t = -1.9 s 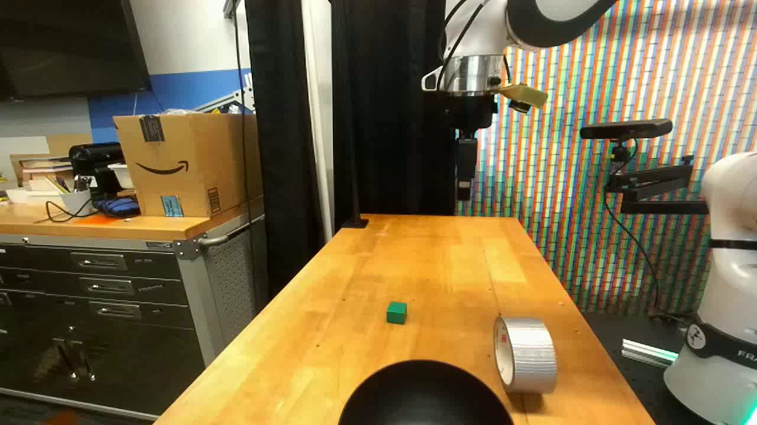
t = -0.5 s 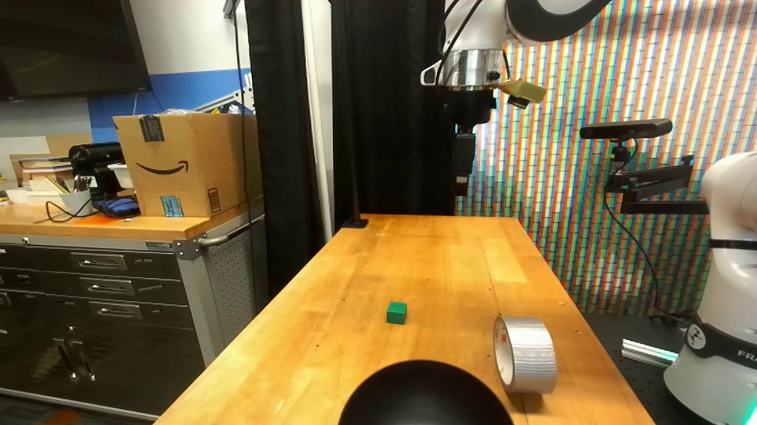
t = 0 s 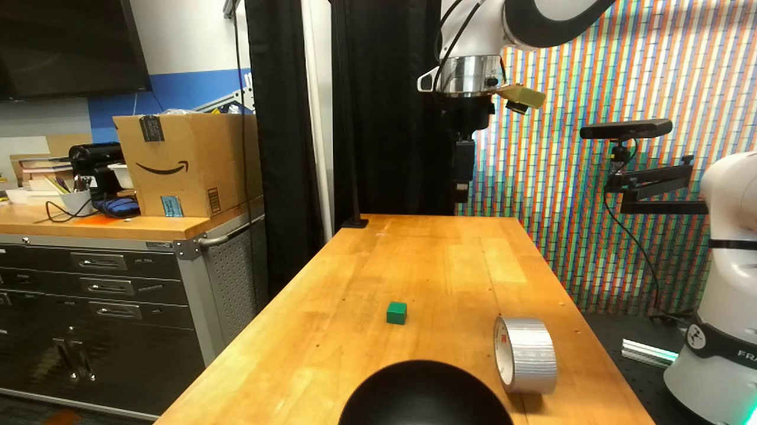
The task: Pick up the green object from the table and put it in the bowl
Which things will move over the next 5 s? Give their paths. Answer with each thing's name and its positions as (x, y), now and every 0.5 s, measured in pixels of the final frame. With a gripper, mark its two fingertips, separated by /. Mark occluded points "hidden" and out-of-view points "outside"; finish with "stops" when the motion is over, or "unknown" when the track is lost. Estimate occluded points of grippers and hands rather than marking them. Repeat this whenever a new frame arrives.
gripper: (459, 185)/(461, 201) (444, 194)/(449, 215) (422, 196)/(426, 217) (405, 207)/(408, 228) (395, 223)/(397, 246) (399, 233)/(400, 257) (406, 248)/(409, 273) (416, 262)/(421, 290) (412, 273)/(417, 302) (406, 280)/(410, 310) (402, 277)/(404, 305)

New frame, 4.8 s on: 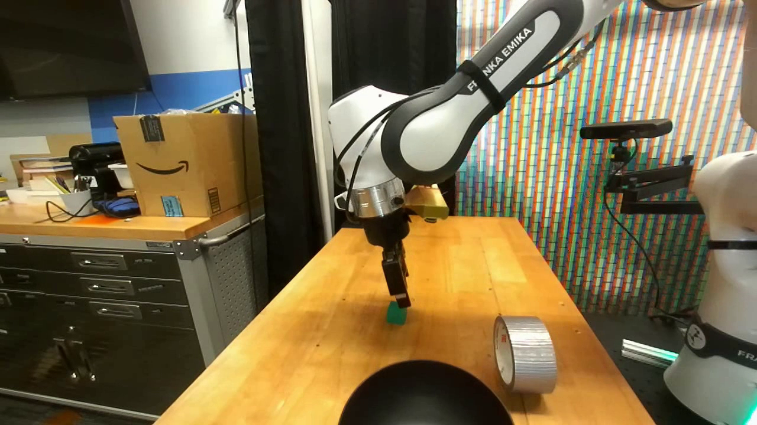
green cube: (396, 313) (396, 313) (396, 313) (396, 313) (397, 312) (396, 310) (396, 307) (408, 312) (426, 330) (432, 339) (452, 355)
gripper: (403, 277)/(405, 305) (401, 281)/(405, 310) (399, 286)/(405, 316) (395, 290)/(400, 321) (394, 304)/(397, 322) (394, 305)/(396, 319) (389, 297)/(392, 311) (395, 302)/(404, 321) (406, 318)/(423, 343) (410, 324)/(431, 352) (430, 340)/(458, 368)

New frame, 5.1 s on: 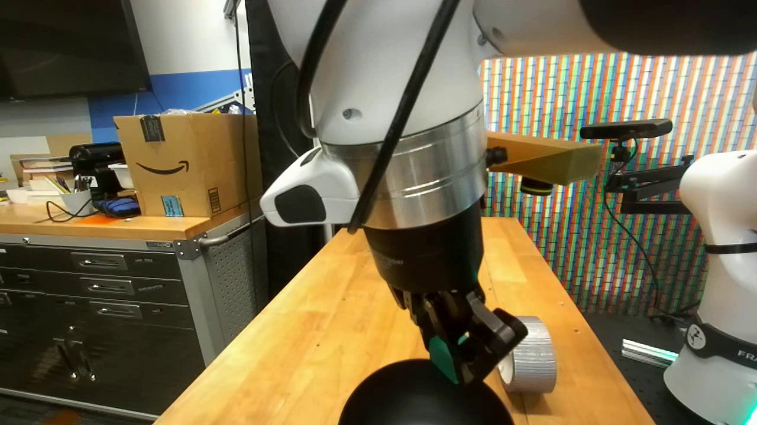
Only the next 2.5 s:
gripper: (434, 343)/(464, 371) (443, 349)/(488, 388) stops

